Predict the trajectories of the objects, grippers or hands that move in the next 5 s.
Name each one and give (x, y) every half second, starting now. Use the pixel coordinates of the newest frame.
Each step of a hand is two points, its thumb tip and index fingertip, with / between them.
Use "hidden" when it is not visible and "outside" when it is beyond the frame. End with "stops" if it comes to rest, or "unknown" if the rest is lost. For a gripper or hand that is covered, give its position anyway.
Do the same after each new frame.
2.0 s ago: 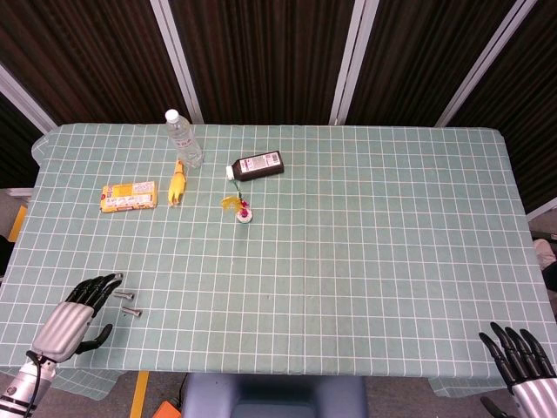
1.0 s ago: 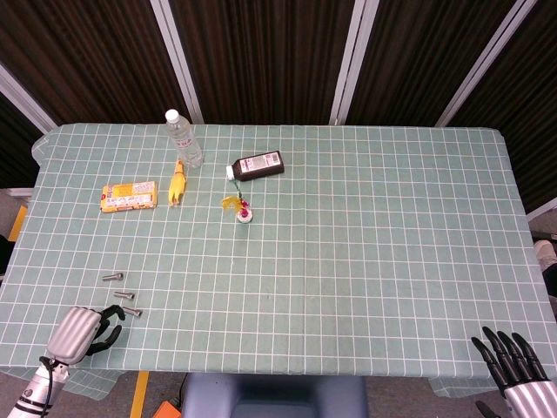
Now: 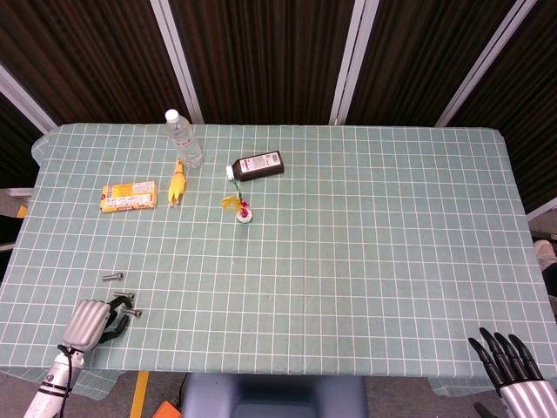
steel bolt: (131, 312) (131, 312) (128, 309) (116, 315) (114, 330) stops
left robot hand: (127, 317)/(131, 307) (125, 313)/(128, 307) (122, 312)/(124, 306) (111, 319)/(112, 311) (110, 334)/(113, 324) (110, 334)/(114, 323) (107, 330)/(115, 313) (122, 297)/(128, 283) (124, 294)/(128, 283) (121, 300)/(126, 289) (120, 299)/(123, 292)

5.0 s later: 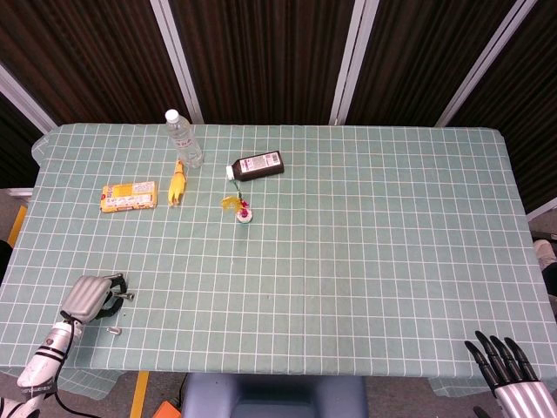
steel bolt: (124, 296) (118, 293) (112, 298) hidden hidden hidden hidden hidden hidden hidden (97, 300)
left robot hand: (120, 299)/(123, 292) (115, 296)/(116, 289) (108, 299)/(111, 292) (101, 300)/(106, 292) (97, 300)/(103, 291) (100, 301)/(107, 294) (103, 302)/(112, 294) (112, 295)/(121, 282) (117, 284)/(121, 267) (109, 286)/(112, 269) (107, 283)/(109, 269)
right robot hand: (474, 408)/(466, 341) (474, 408)/(465, 342) (476, 410)/(467, 343) (477, 411)/(468, 344) (477, 413)/(467, 346) (480, 415)/(471, 348) stops

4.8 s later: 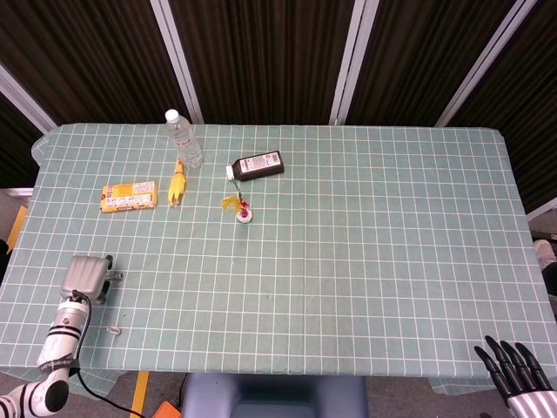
left robot hand: (107, 283)/(110, 268) (107, 283)/(109, 271) (105, 281)/(106, 273) (104, 280)/(105, 273) (104, 280)/(105, 273) (104, 280)/(104, 272) (105, 276)/(106, 268) (108, 273)/(109, 265) (112, 272)/(113, 264) (115, 273)/(116, 263) (117, 273)/(118, 262)

